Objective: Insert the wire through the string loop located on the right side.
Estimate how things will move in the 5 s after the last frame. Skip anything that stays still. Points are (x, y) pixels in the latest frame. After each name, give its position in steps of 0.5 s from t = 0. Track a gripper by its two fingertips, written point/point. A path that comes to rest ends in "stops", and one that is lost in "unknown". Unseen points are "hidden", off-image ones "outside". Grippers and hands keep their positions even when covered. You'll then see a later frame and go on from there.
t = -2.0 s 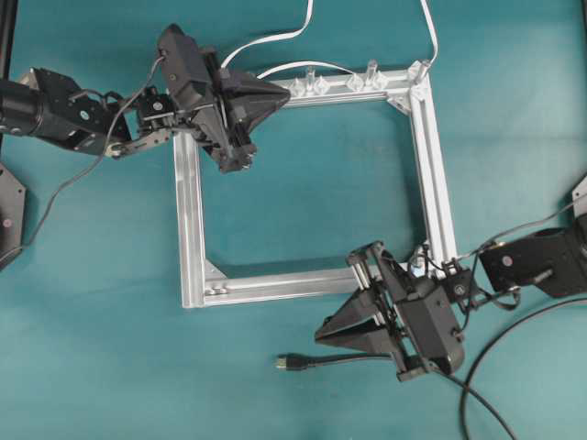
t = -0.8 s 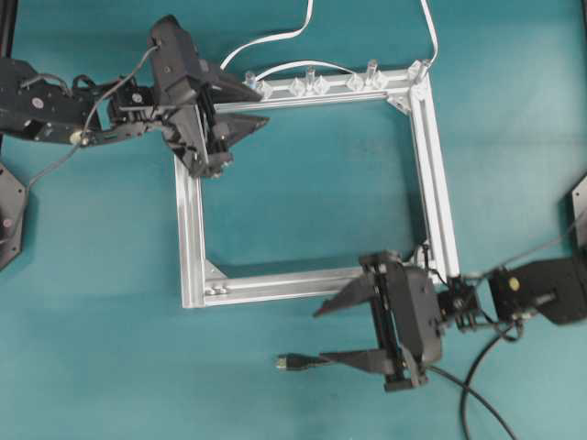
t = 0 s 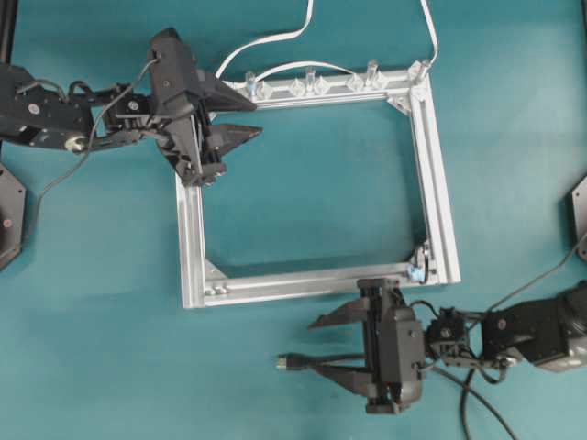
black USB cable: (447, 371) (447, 371) (447, 371) (447, 372) (448, 373) (452, 371) (453, 366) (462, 363) (491, 360) (503, 347) (505, 340)
robot's left gripper: (252, 100)/(262, 134) (238, 112)/(247, 146) (237, 112)/(247, 146) (238, 113)/(247, 147) (237, 113)/(247, 147) (238, 113)/(248, 147) (238, 111)/(248, 145) (239, 118)/(248, 152) stops
robot's right gripper: (311, 373)/(311, 324) (310, 377)/(309, 330) (314, 385)/(312, 338) (316, 373)/(315, 362) (317, 373)/(316, 366) (319, 371)/(318, 363) (316, 363)/(315, 355) (324, 362)/(323, 353) (378, 360)/(376, 352) (434, 343)/(431, 335) (486, 313)/(483, 306)

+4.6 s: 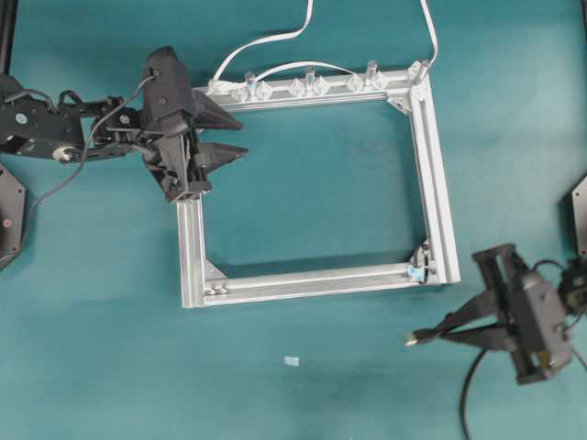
black USB cable: (504, 345) (506, 339) (507, 332) (506, 326) (504, 320) stops
robot's left gripper: (238, 121)/(247, 155) (238, 121)/(247, 155) (238, 121)/(247, 155) (238, 121)/(247, 155) (238, 121)/(247, 155) (238, 121)/(246, 155) (240, 120)/(248, 154) (243, 128)/(251, 162) (251, 137)/(257, 172) (268, 180)/(269, 218) (285, 258)/(282, 296)
robot's right gripper: (441, 338)/(439, 330) (492, 311)/(489, 303) (503, 299)/(500, 292) (486, 264)/(484, 256) (483, 255)/(481, 247) (483, 255)/(481, 247) (481, 255)/(480, 248) (452, 256)/(451, 249) (429, 262)/(428, 254) (423, 262)/(422, 255) (422, 261)/(422, 254)

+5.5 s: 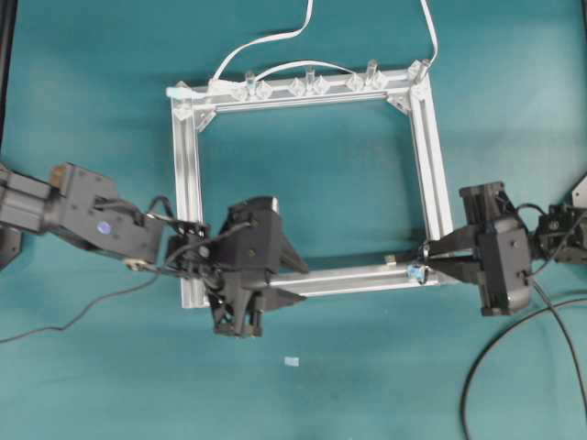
black USB cable: (504, 319) (504, 319) (504, 319) (504, 319) (504, 319) (504, 319) (504, 319) (503, 320) (489, 320) (460, 316) (426, 310)
robot's left gripper: (305, 266)/(302, 304) (342, 250)/(343, 286) (386, 250)/(388, 286) (408, 246)/(410, 282) (410, 250)/(411, 270) (408, 250)/(409, 269) (407, 250)/(408, 270) (402, 252)/(403, 271) (384, 251)/(386, 270) (313, 248)/(314, 268) (216, 252)/(216, 272)
robot's right gripper: (422, 260)/(421, 253) (422, 260)/(421, 253) (422, 260)/(421, 253) (421, 260)/(421, 252) (421, 260)/(421, 253) (421, 259)/(420, 251) (422, 260)/(421, 252) (433, 277)/(428, 241) (461, 278)/(453, 227) (472, 278)/(463, 227) (473, 278)/(463, 228)

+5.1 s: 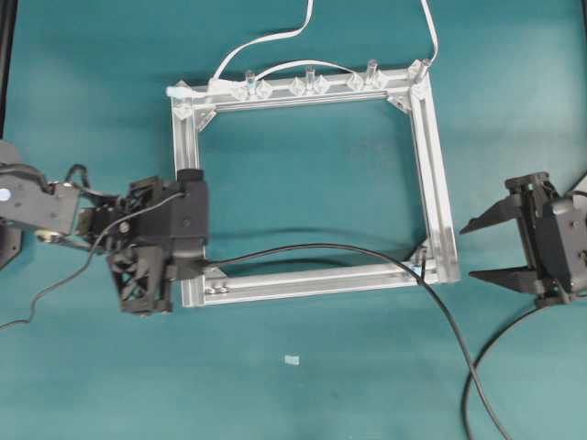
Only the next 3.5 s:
robot's left gripper: (202, 255)/(202, 274) (160, 266)/(158, 285) (155, 252)/(152, 298) (157, 252)/(153, 298) (159, 244)/(151, 293) (145, 228)/(138, 278) (148, 229)/(142, 279) (151, 226)/(145, 275)
robot's right gripper: (473, 279)/(463, 228) (476, 281)/(465, 231) (476, 281)/(465, 231) (475, 282)/(465, 231) (481, 264)/(473, 210) (491, 241)/(486, 188) stops

